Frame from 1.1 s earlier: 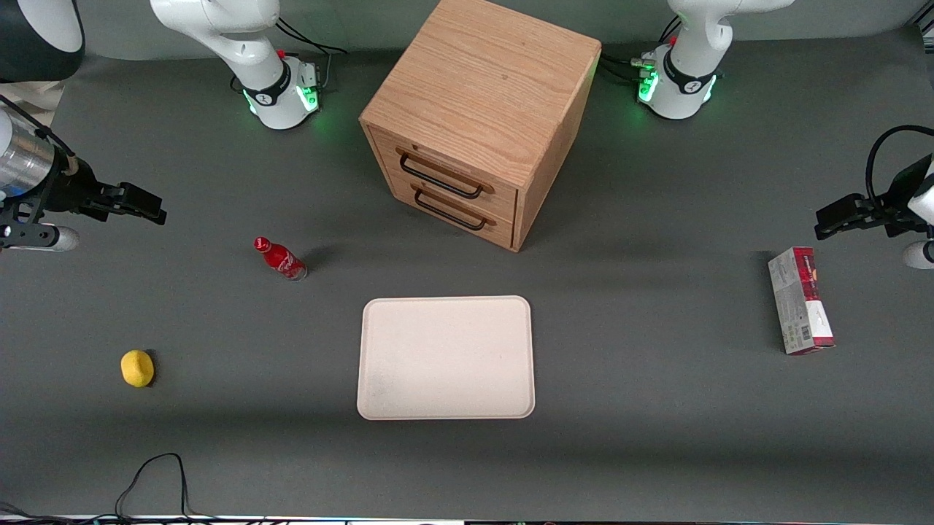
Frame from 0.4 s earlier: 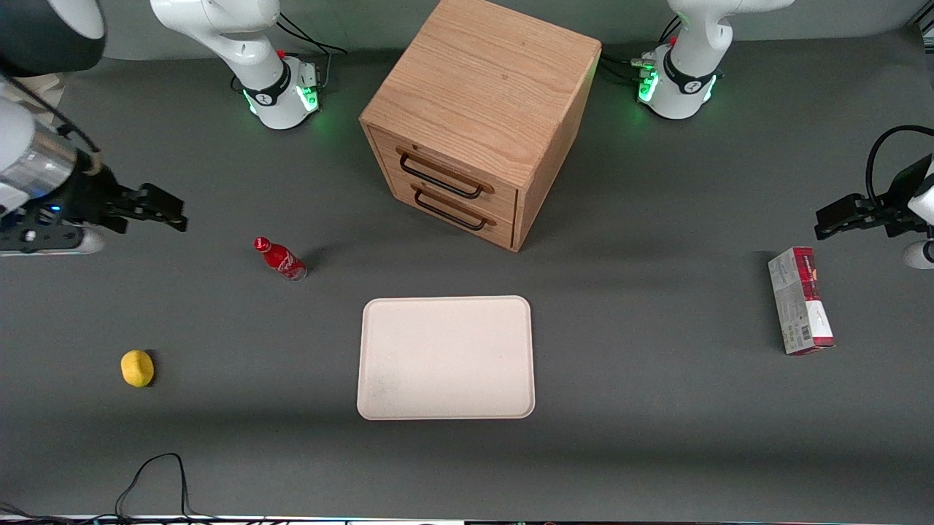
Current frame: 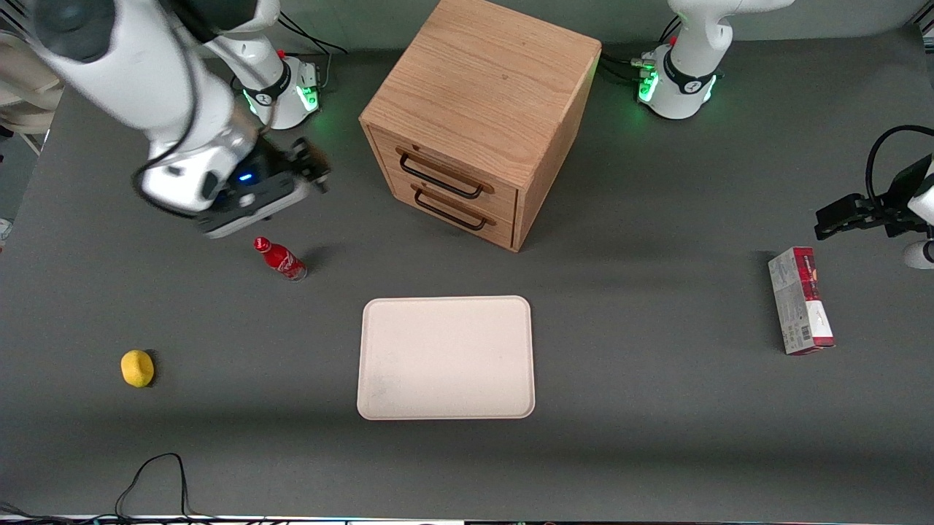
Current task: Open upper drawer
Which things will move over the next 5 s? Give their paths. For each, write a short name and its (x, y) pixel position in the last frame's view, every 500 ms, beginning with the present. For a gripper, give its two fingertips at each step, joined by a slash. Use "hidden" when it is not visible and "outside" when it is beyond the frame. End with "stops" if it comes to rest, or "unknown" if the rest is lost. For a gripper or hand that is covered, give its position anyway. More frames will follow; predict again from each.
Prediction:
wooden upper drawer with black handle: (471, 121) (471, 121) (471, 121) (471, 121) (471, 121) (471, 121) (467, 128) (454, 151) (440, 177) (423, 206) (414, 222)
gripper: (267, 215)/(320, 190) (360, 194)/(393, 151) (397, 208)/(420, 164) (410, 214)/(431, 173) (410, 218)/(430, 177) (411, 217)/(431, 176) (410, 222)/(428, 180) (389, 251)/(406, 209) (367, 284)/(387, 242) (339, 314)/(364, 273) (305, 340)/(336, 298)

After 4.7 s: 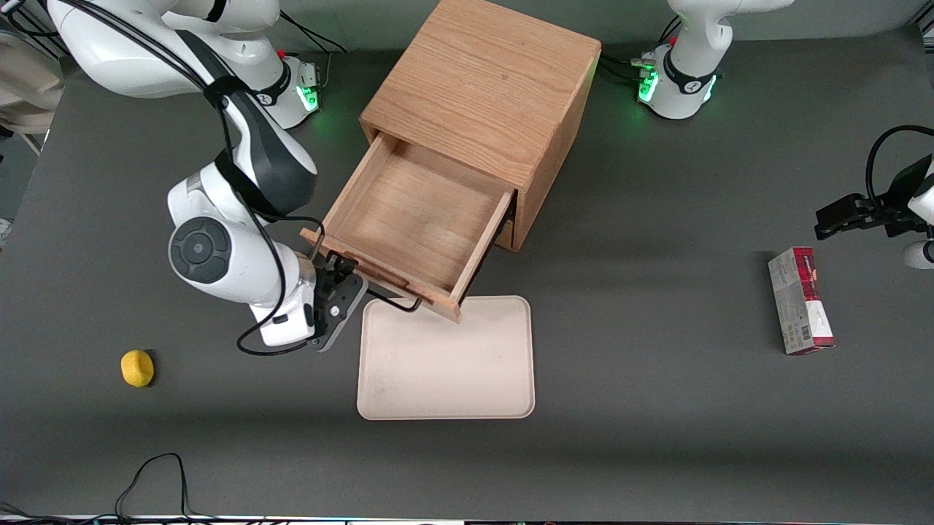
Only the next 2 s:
gripper: (326, 324)/(353, 283) (290, 350)/(324, 307) (173, 299)/(224, 273) (128, 219)/(184, 206) (113, 181)/(168, 172)

